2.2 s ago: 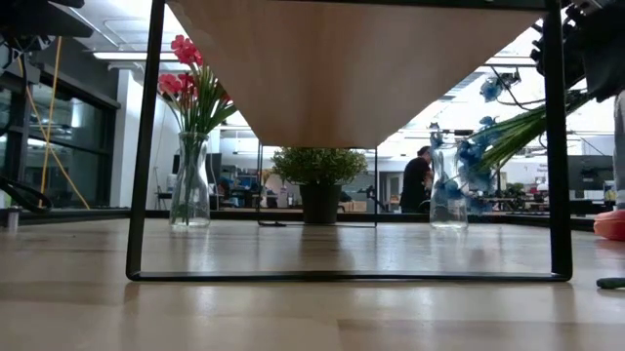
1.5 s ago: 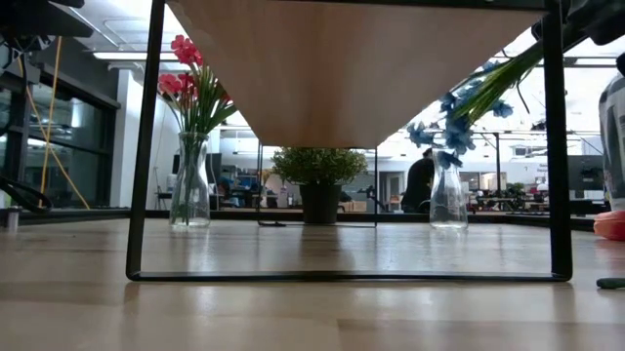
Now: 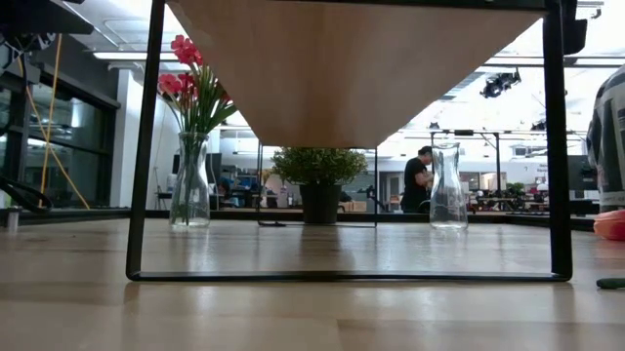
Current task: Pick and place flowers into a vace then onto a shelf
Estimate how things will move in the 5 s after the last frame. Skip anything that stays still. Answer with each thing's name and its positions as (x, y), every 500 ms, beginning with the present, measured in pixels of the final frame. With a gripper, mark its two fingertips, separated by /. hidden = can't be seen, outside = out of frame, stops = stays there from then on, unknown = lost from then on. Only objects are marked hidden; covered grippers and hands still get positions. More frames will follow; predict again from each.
blue flower bunch: hidden hidden hidden hidden hidden hidden hidden hidden (450, 23) (446, 40) (441, 63)
robot's right gripper: outside (487, 12)/(487, 12) (492, 16)/(492, 17) (496, 4)/(496, 4) outside outside outside (460, 17)/(460, 17) (447, 53)/(447, 53) (443, 73)/(443, 73) (437, 90)/(437, 90)

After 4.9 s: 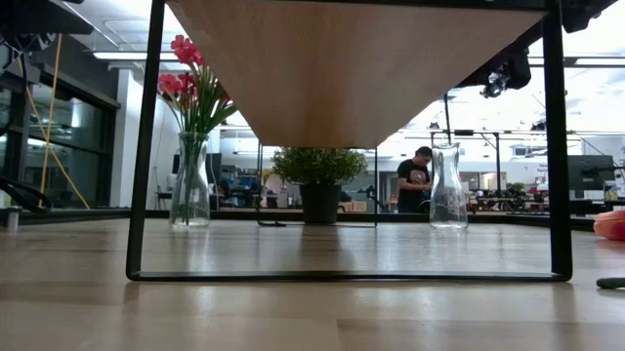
blue flower bunch: (441, 61) (438, 68) (437, 71) (437, 75) (435, 88) (434, 110) (437, 117) stops
robot's right gripper: (438, 88)/(438, 88) (434, 102)/(434, 102) (435, 110)/(436, 110) (435, 112)/(437, 113) (432, 118)/(436, 118) (431, 127)/(440, 128) (435, 134)/(445, 135) (447, 121)/(455, 124) (463, 111)/(469, 117) (504, 120)/(508, 131) (563, 120)/(569, 135)

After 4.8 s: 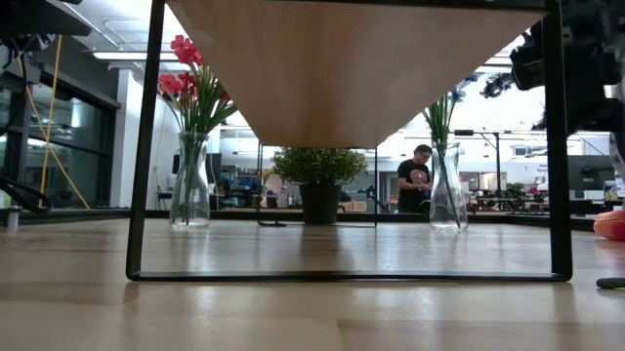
coral pink tulip: (612, 225) (612, 225) (612, 225) (612, 225) (612, 225) (612, 225) (612, 225) (613, 225) (614, 225) (607, 226) (600, 225)
robot's right gripper: (544, 125)/(549, 138) (607, 110)/(613, 127) outside outside outside outside outside outside outside outside outside

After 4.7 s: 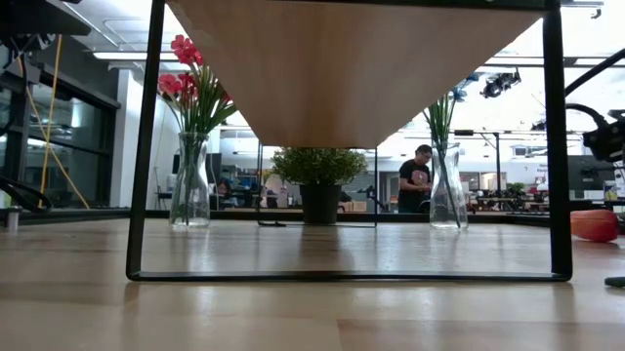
coral pink tulip: (604, 226) (597, 224) (589, 221) (552, 175) (515, 128) (492, 100) hidden hidden hidden (489, 12) (495, 13)
robot's right gripper: outside outside outside (578, 211)/(578, 211) (497, 138)/(497, 138) (473, 75)/(473, 75) outside outside outside outside outside

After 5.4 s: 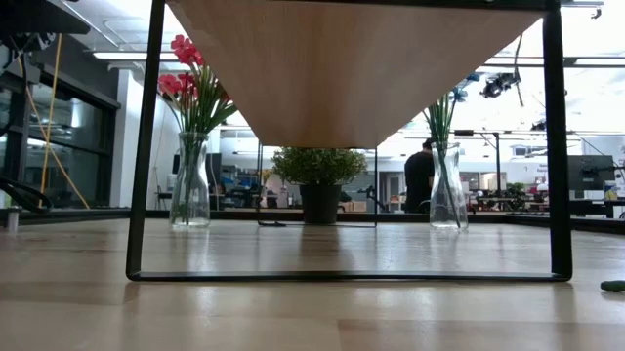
coral pink tulip: (513, 20) (522, 37) (520, 39) (514, 38) (498, 42) (485, 56) (479, 69) (475, 77) (469, 85) (464, 92) (457, 103)
robot's right gripper: outside (521, 40)/(521, 40) (518, 38)/(518, 38) (517, 35)/(517, 35) (493, 24)/(493, 24) (486, 36)/(486, 36) (478, 48)/(478, 48) (469, 60)/(469, 60) (465, 65)/(467, 66) (457, 67)/(460, 69) (452, 69)/(459, 72)

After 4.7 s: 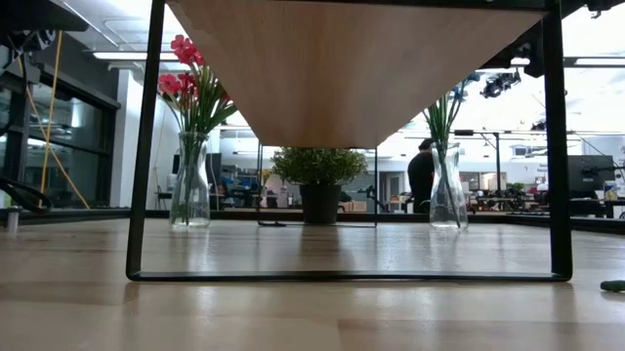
coral pink tulip: (462, 95) (454, 109) (450, 116) stops
robot's left gripper: (95, 19)/outside (95, 19)/outside (95, 19)/outside (95, 19)/outside (95, 19)/outside (94, 17)/outside outside outside outside outside outside
robot's right gripper: (456, 67)/(460, 70) (452, 69)/(460, 73) (447, 68)/(456, 73) (454, 48)/(461, 54) (459, 12)/(460, 23) outside outside outside outside outside outside

